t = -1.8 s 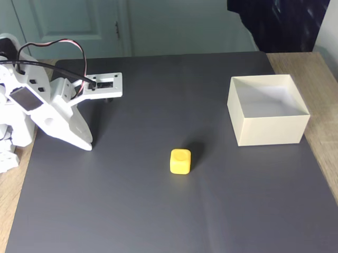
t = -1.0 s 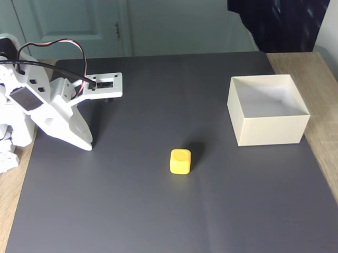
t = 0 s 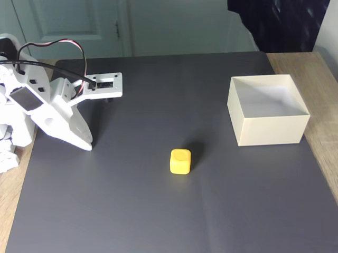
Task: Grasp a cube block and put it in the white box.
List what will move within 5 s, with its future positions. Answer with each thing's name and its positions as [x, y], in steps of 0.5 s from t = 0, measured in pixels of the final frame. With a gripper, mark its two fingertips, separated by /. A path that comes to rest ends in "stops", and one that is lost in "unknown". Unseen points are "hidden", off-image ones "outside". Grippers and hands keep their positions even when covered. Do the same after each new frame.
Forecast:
gripper: [95, 148]/[99, 143] [95, 148]/[99, 143] [95, 148]/[99, 143] [94, 146]/[98, 142] [94, 142]/[94, 141] [106, 127]/[106, 127] [134, 100]/[134, 100] [164, 113]/[164, 112] [203, 135]/[204, 134] [197, 149]/[208, 141] [186, 159]/[207, 147]

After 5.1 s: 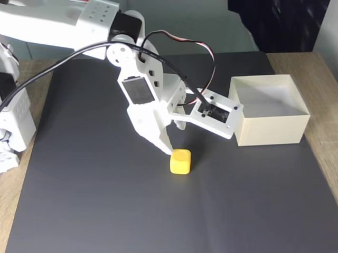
yellow cube: [181, 161] [181, 161] [181, 161] [181, 162] [181, 161] [182, 162] [194, 121] [210, 92] [233, 83] [256, 73] [271, 73]
gripper: [185, 160]/[207, 148] [183, 170]/[207, 158] [183, 185]/[210, 173] [188, 183]/[214, 171] [186, 183]/[206, 174] [181, 179]/[192, 174] [191, 151]/[201, 144] [219, 70]/[226, 59] [265, 33]/[270, 21] [283, 71]/[288, 60] [287, 81]/[292, 70]

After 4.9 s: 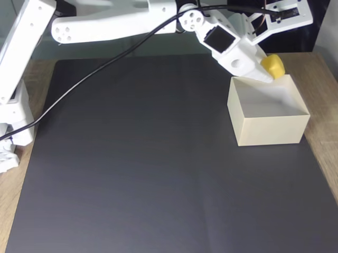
yellow cube: [273, 67] [263, 111] stops
gripper: [285, 81]/[291, 70] [289, 85]/[301, 64] [268, 70]/[268, 69] [214, 44]/[215, 44] [161, 65]/[161, 64] [142, 96]/[142, 95] [133, 108]/[134, 108] [133, 107]/[133, 107] [130, 111]/[130, 110] [105, 137]/[106, 137] [97, 143]/[97, 143]

